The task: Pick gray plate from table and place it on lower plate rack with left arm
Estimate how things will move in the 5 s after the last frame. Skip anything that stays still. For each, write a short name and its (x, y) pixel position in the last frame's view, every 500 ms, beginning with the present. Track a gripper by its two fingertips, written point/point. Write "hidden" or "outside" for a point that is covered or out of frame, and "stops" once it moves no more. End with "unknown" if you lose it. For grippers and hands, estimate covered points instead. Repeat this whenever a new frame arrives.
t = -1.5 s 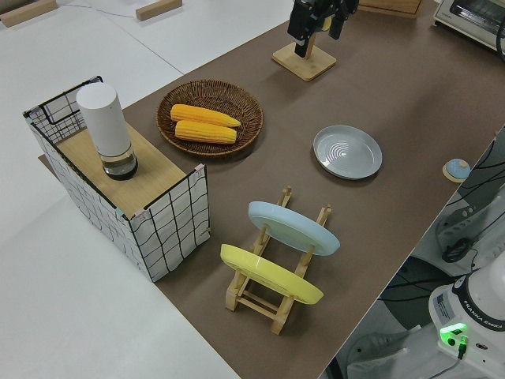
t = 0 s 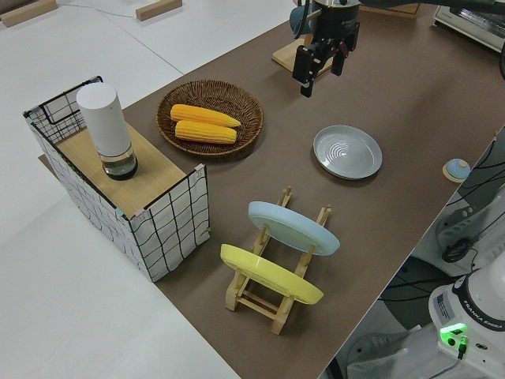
gray plate: (348, 152) (348, 152) (348, 152) (347, 153) (345, 154) (343, 155) (343, 135) (343, 114) (346, 96) (342, 102) (334, 122)
robot's left gripper: (334, 75)/(306, 95) (328, 110)/(303, 129) (328, 139)/(305, 158) (331, 151)/(309, 170) (329, 160)/(309, 177) (320, 170)/(319, 171) (318, 162)/(317, 163) (319, 122)/(318, 123) (322, 101)/(321, 101) (328, 108)/(327, 109) (315, 126)/(314, 127)

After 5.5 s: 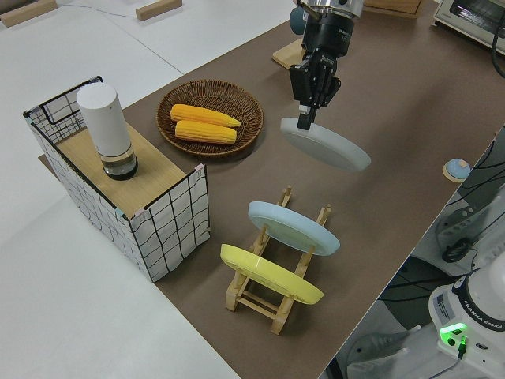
gray plate: (326, 144) (313, 161) (305, 173) (304, 175) (305, 176) (309, 176) (314, 177) (319, 177) (320, 177) (319, 177) (315, 185)
robot's left gripper: (304, 130)/(303, 130) (292, 141)/(291, 140) (294, 156)/(294, 155) (295, 156)/(295, 156) (300, 160)/(300, 159) (305, 156)/(305, 155) (309, 155)/(308, 155) (310, 158)/(310, 158) (308, 154)/(308, 154) (307, 158)/(307, 158) (305, 168)/(304, 167)

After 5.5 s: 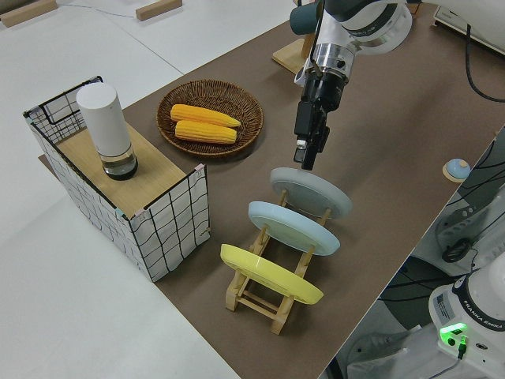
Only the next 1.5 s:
robot's left gripper: (306, 170)/(300, 163) (312, 154)/(297, 143) (326, 107)/(305, 111) (332, 61)/(307, 81)

